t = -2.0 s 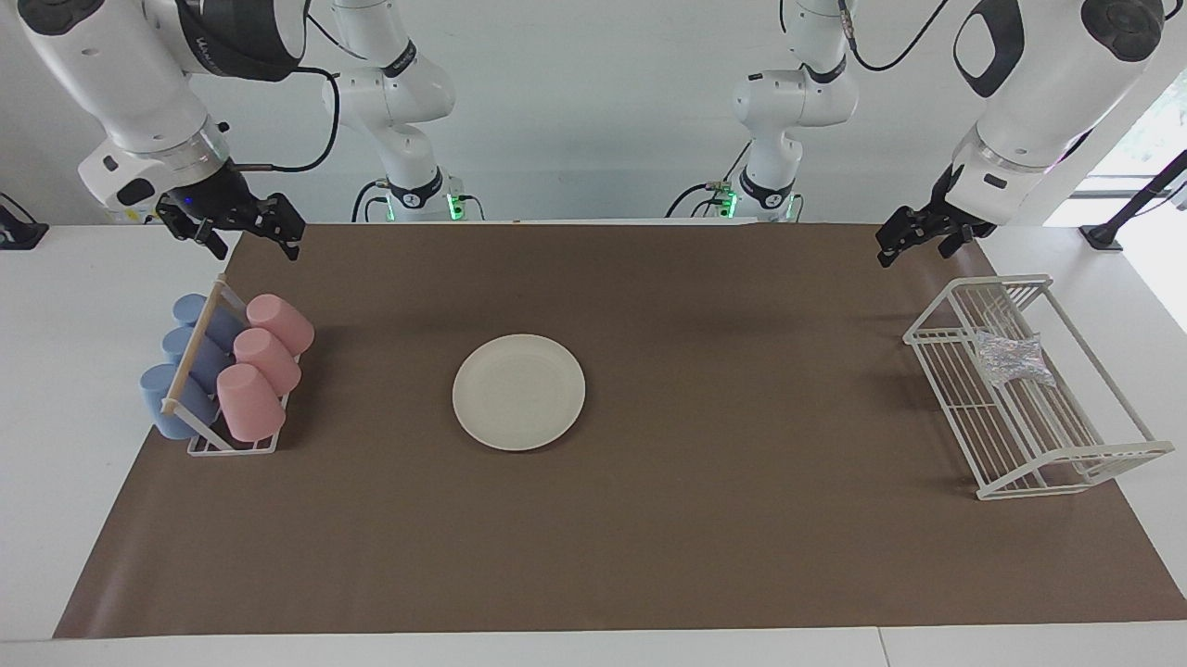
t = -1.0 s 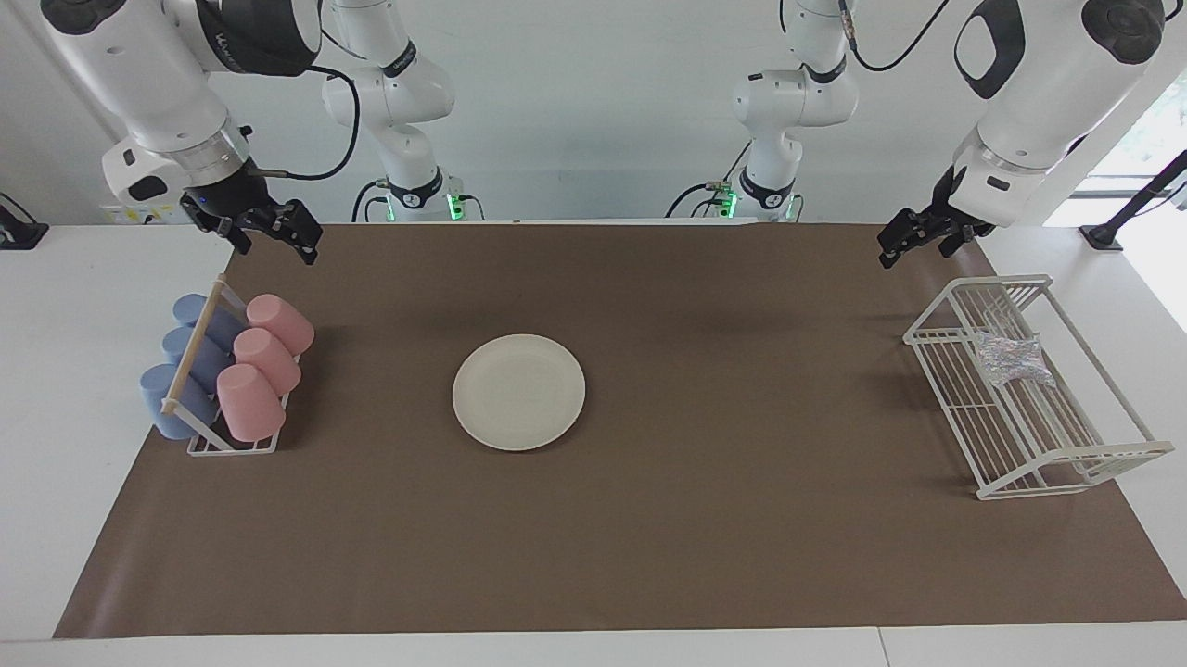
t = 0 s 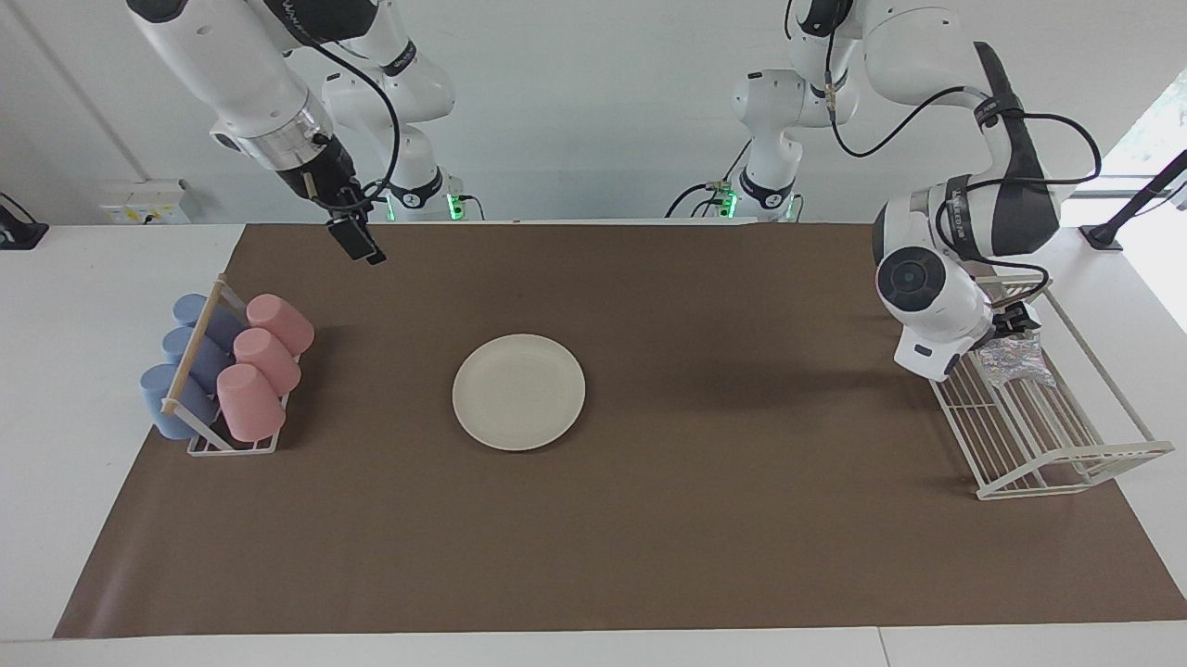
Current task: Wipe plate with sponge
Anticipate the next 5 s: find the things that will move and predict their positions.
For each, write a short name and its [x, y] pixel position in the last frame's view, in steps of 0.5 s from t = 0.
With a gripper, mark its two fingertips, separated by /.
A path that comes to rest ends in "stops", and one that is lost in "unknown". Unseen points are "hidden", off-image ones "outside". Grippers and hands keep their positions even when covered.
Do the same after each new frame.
silver mesh sponge: [1013, 359] [1013, 359] [1017, 358] [992, 341] [907, 293] [822, 271] [742, 245] [682, 230] [650, 226] [643, 222] [636, 218]
robot's left gripper: [954, 351]/[1017, 331] [963, 359]/[1022, 342] [995, 354]/[1001, 352] [973, 335]/[976, 334] [901, 275]/[903, 274] [826, 255]/[827, 255] [754, 226]/[754, 227] [702, 213]/[702, 214] [674, 208]/[674, 210] [665, 204]/[664, 205] [662, 202]/[661, 204]
robot's right gripper: [364, 215]/[376, 261] [429, 200]/[438, 249] [448, 205]/[451, 252] [476, 202]/[480, 248] [470, 204]/[474, 251] [498, 196]/[498, 242] [514, 194]/[517, 241] [515, 195]/[517, 242] [523, 191]/[528, 237] [569, 182]/[578, 225] [638, 179]/[643, 218]

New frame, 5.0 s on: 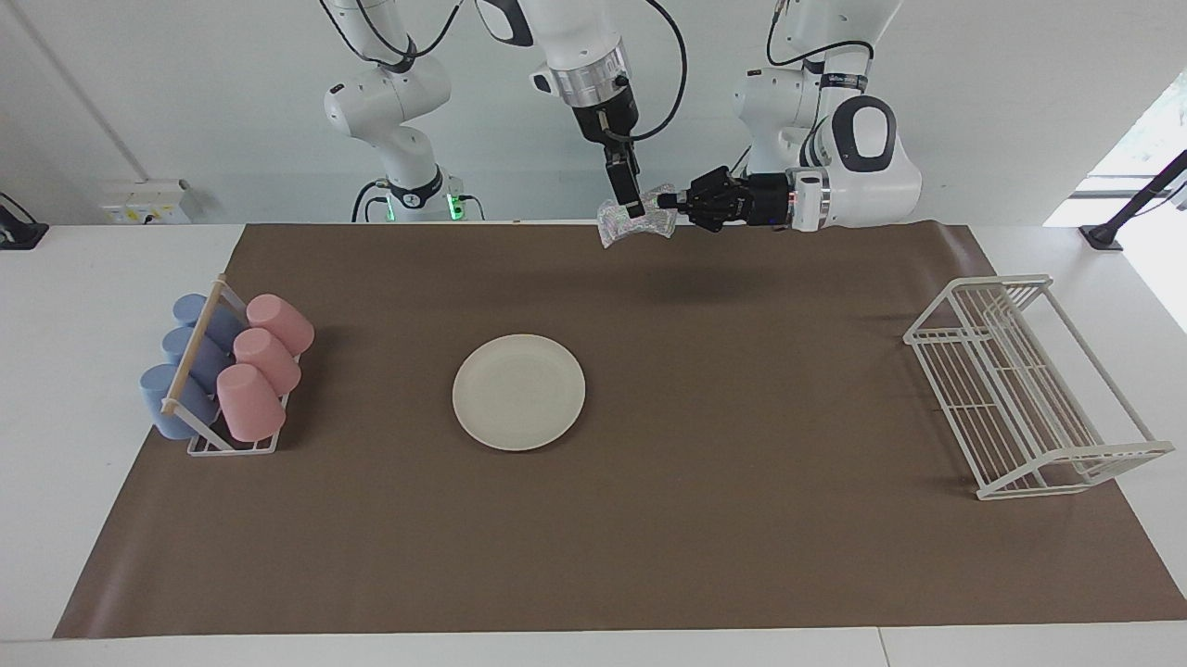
silver mesh sponge: [636, 219] [636, 215] [638, 213] [638, 213] [638, 213] [638, 211] [625, 224] [590, 313] [530, 359] [527, 358] [506, 371]
robot's left gripper: [662, 202]/[661, 204] [662, 200]/[662, 202] [663, 199]/[662, 200] [663, 198]/[663, 200] [663, 198]/[663, 199] [664, 197]/[664, 199] [670, 188]/[673, 210] [682, 191]/[692, 221] [712, 208]/[733, 233] [763, 227]/[794, 245] [795, 239]/[836, 251]
robot's right gripper: [639, 179]/[643, 217] [614, 176]/[620, 216] [612, 180]/[618, 220] [625, 188]/[629, 226] [629, 197]/[632, 220] [631, 206]/[632, 211] [620, 219]/[621, 222] [585, 320]/[587, 323] [521, 359]/[523, 362] [521, 359]/[523, 362] [501, 374]/[503, 376]

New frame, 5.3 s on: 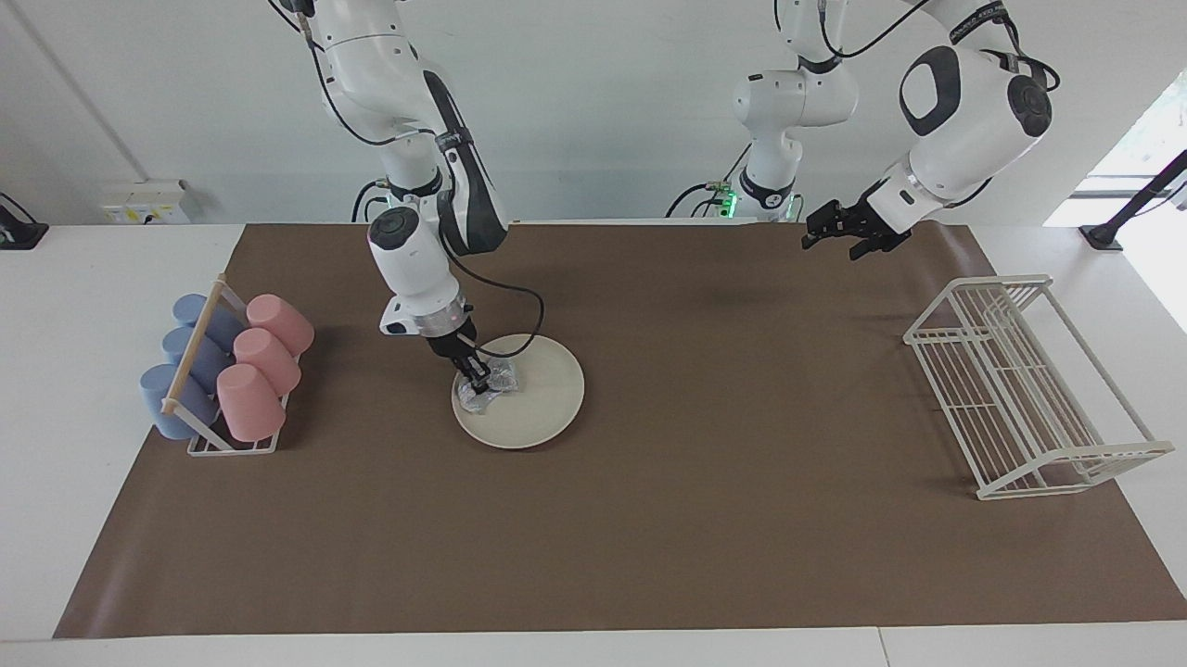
silver mesh sponge: [488, 384] [546, 374] [535, 383] [514, 390] [543, 379] [551, 354] [553, 287] [582, 239] [626, 210] [631, 219] [631, 219]
robot's left gripper: [807, 245]/[851, 255] [814, 250]/[858, 258] [816, 250]/[860, 258] [816, 250]/[860, 258] [816, 250]/[860, 259] [815, 250]/[860, 259] [788, 244]/[826, 255] [749, 226]/[766, 242] [716, 222]/[717, 239] [664, 223]/[671, 239] [652, 218]/[659, 231]
robot's right gripper: [480, 389]/[482, 391] [530, 379]/[532, 381] [531, 387]/[533, 389] [500, 400]/[502, 403] [548, 380]/[550, 382] [547, 361]/[550, 364] [536, 292]/[538, 295] [577, 228]/[579, 231] [617, 208]/[618, 212] [622, 217]/[623, 221] [621, 218]/[623, 221]

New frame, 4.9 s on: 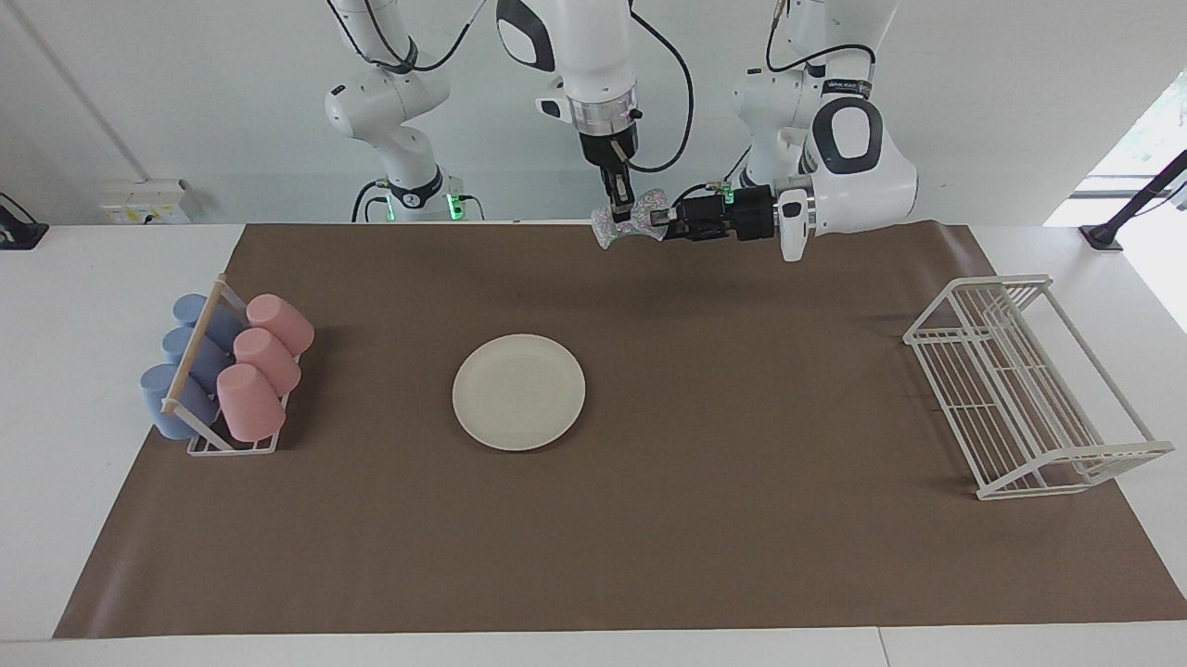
silver mesh sponge: [631, 219] [630, 219] [629, 221] [644, 226] [706, 250] [782, 277] [883, 288] [994, 294] [1022, 327] [1017, 353] [1018, 359]
robot's left gripper: [653, 219]/[660, 233] [652, 216]/[654, 220] [653, 217]/[653, 218] [665, 223]/[665, 223] [727, 245]/[728, 245] [797, 276]/[798, 275] [881, 275]/[883, 274] [980, 284]/[983, 282] [1004, 334]/[1006, 332] [995, 353]/[997, 352] [999, 358]/[1002, 356]
robot's right gripper: [622, 217]/[623, 221] [621, 218]/[622, 221] [615, 213]/[619, 224] [539, 197]/[562, 234] [421, 209]/[461, 240] [331, 235]/[387, 246] [283, 267]/[351, 265] [269, 273]/[337, 269] [264, 261]/[331, 259] [246, 259]/[312, 257] [245, 257]/[312, 256]

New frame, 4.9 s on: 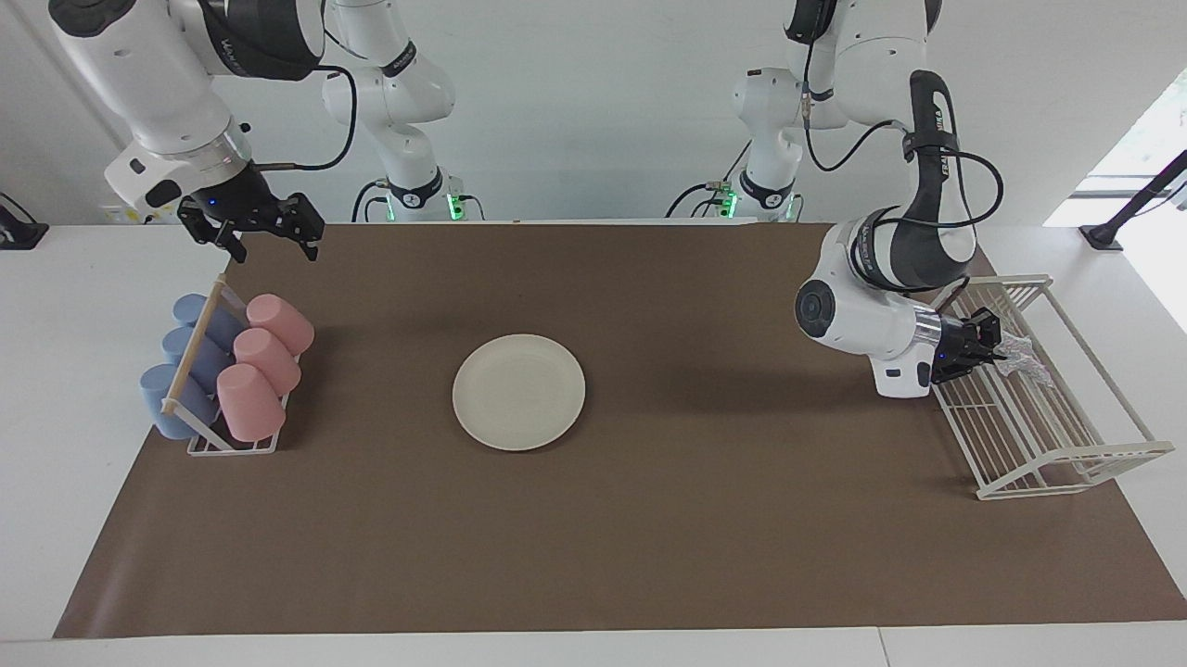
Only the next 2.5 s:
robot's left gripper: [999, 357]/[1001, 356] [983, 374]/[1015, 341] [974, 378]/[1017, 334] [969, 342]/[1017, 299] [917, 265]/[965, 239] [884, 234]/[937, 223]

